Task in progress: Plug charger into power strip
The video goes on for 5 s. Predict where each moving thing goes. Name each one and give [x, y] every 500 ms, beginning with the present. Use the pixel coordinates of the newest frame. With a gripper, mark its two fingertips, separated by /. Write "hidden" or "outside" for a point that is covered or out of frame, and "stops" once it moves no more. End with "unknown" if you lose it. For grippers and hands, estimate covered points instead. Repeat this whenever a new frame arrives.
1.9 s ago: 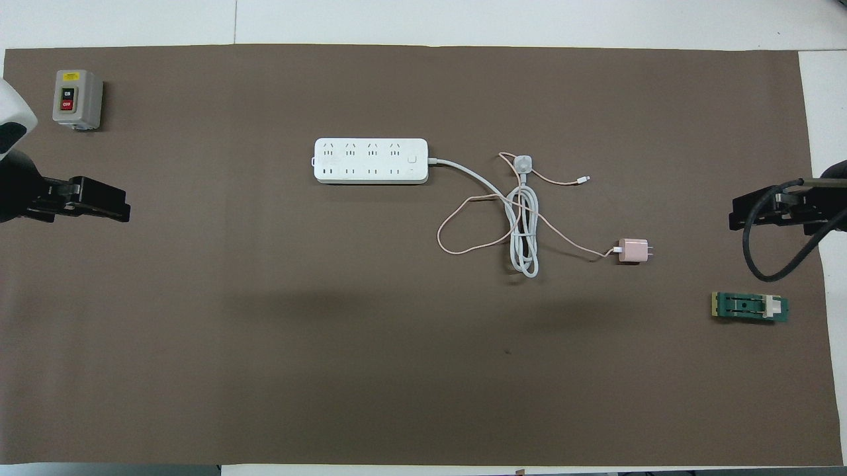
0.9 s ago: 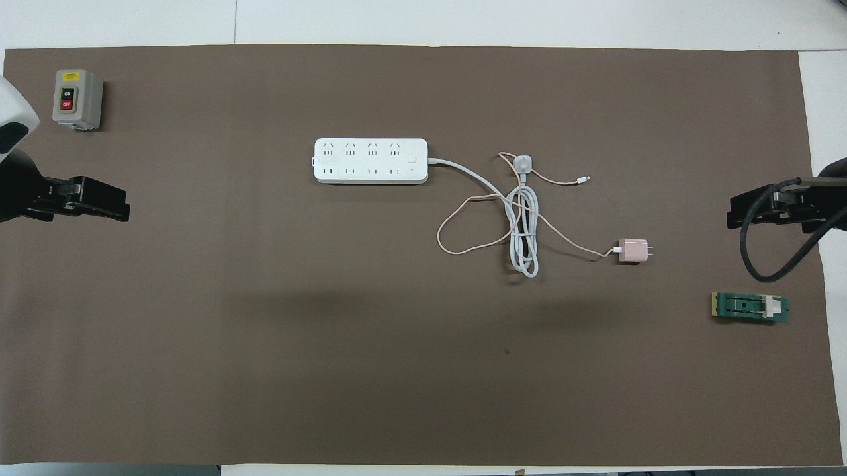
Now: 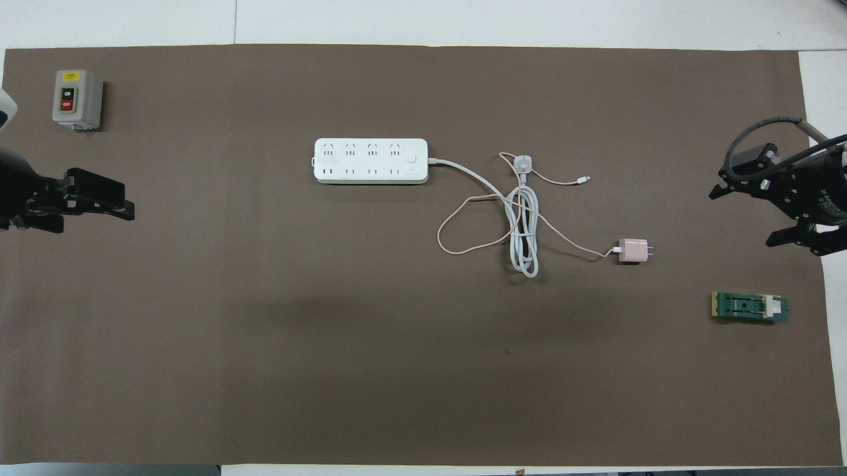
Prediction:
pink charger: [634, 250] [634, 250] [634, 250] [634, 250] [634, 250] [634, 250] [634, 250] [624, 250] [580, 229] [510, 228] [459, 238]
robot's left gripper: [127, 212]/[60, 225] [170, 197]/[126, 215] [227, 153]/[217, 181] [295, 163]/[297, 191] [333, 205]/[340, 218] [347, 224]/[355, 233] [366, 228]/[374, 236] [374, 229]/[379, 238] [381, 225]/[384, 236] [384, 218]/[388, 229] [387, 216]/[391, 229]
robot's right gripper: [770, 237]/[716, 194] [715, 251]/[688, 194] [697, 263]/[688, 210] [670, 280]/[656, 230] [652, 273]/[640, 227] [649, 277]/[637, 232] [648, 281]/[636, 237] [637, 265]/[631, 243] [591, 236]/[586, 211] [518, 244]/[513, 218] [473, 253]/[468, 227]

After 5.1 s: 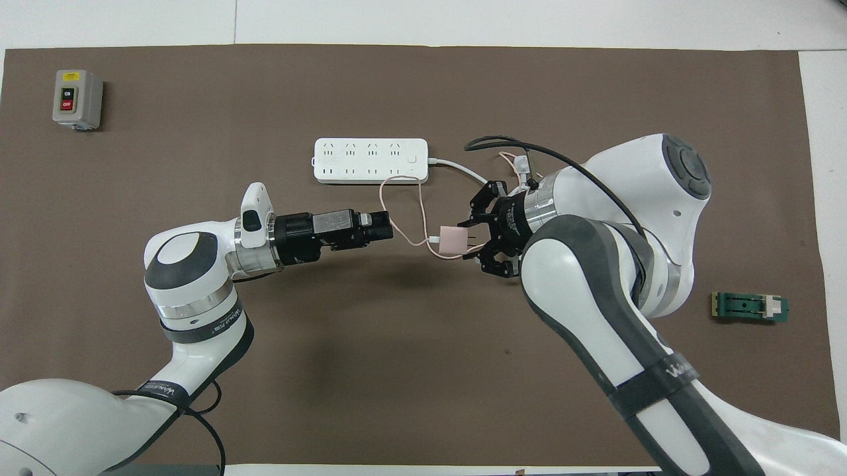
pink charger: [454, 239] [421, 237] [409, 226] [401, 230] [397, 231] [393, 226] [372, 220] [338, 222] [273, 228] [197, 235] [159, 230]
robot's left gripper: [387, 216]/[391, 228] [392, 218]/[394, 230] [391, 218]/[393, 229] [392, 219]/[393, 229] [399, 221]/[399, 224] [398, 219]/[398, 221] [384, 197]/[383, 200] [344, 209]/[338, 213] [282, 218]/[272, 221] [203, 233]/[187, 235] [168, 219]/[150, 221]
robot's right gripper: [468, 254]/[464, 228] [437, 252]/[433, 225] [425, 241]/[421, 214] [414, 245]/[411, 219] [413, 244]/[410, 218] [414, 247]/[410, 213] [455, 244]/[443, 189] [601, 252]/[558, 209] [706, 247]/[643, 230] [751, 222]/[682, 220] [807, 217]/[736, 215]

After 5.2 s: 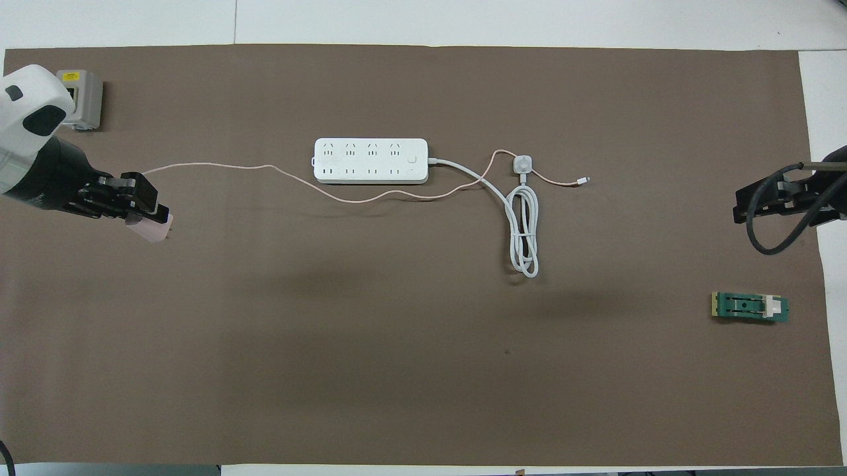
pink charger: [151, 225] [138, 225] [125, 228] [121, 227] [176, 191] [228, 167] [261, 162] [274, 160] hidden hidden hidden
robot's left gripper: [161, 214]/[143, 217] [140, 208]/[120, 220] [133, 217]/[114, 232] [126, 217]/[108, 233] [152, 173]/[140, 192] [236, 160]/[233, 178] [254, 154]/[257, 171] [298, 154]/[300, 170] [313, 156]/[315, 171] [313, 165]/[315, 180] [316, 166]/[318, 181]
robot's right gripper: [810, 218]/[739, 214] [807, 213]/[736, 206] [788, 212]/[720, 203] [796, 208]/[725, 201] [796, 208]/[725, 201] [796, 209]/[725, 202] [799, 211]/[728, 203] [804, 217]/[734, 209] stops

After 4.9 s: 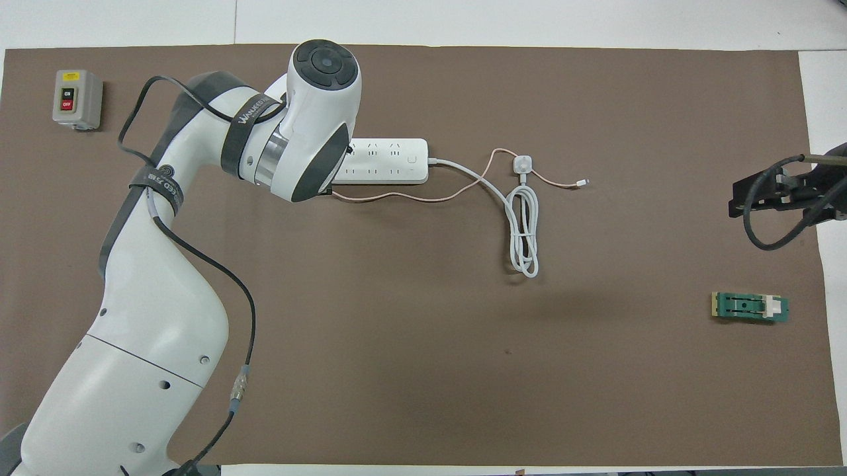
robot's left gripper: [316, 166]/[318, 181] [321, 167]/[322, 182] [323, 163]/[323, 178] [318, 161]/[318, 176] [318, 160]/[318, 175] [318, 159]/[318, 175] [320, 160]/[320, 175] [321, 160]/[321, 175] [322, 161]/[321, 176] [326, 156]/[322, 183] [301, 136]/[290, 183]

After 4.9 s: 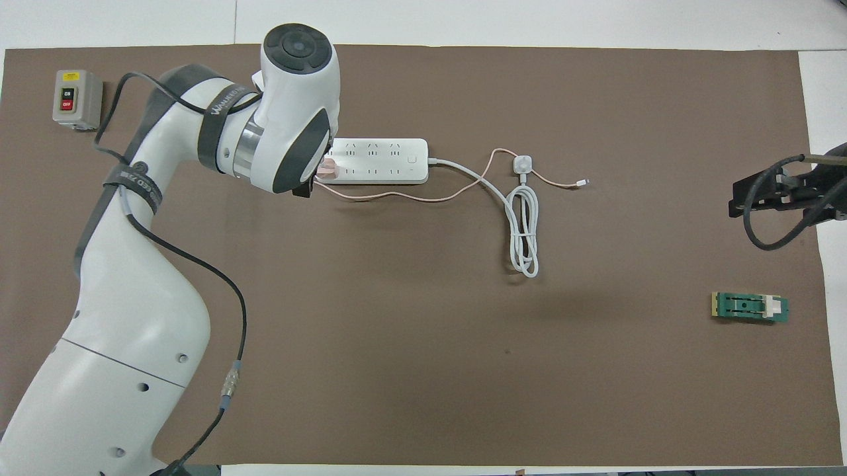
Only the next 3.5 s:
robot's left gripper: [316, 141]/[306, 186] [246, 118]/[220, 167] [99, 103]/[46, 144] [6, 127]/outside [16, 155]/outside [102, 195]/[29, 209] [109, 216]/[36, 227] [114, 223]/[42, 224]

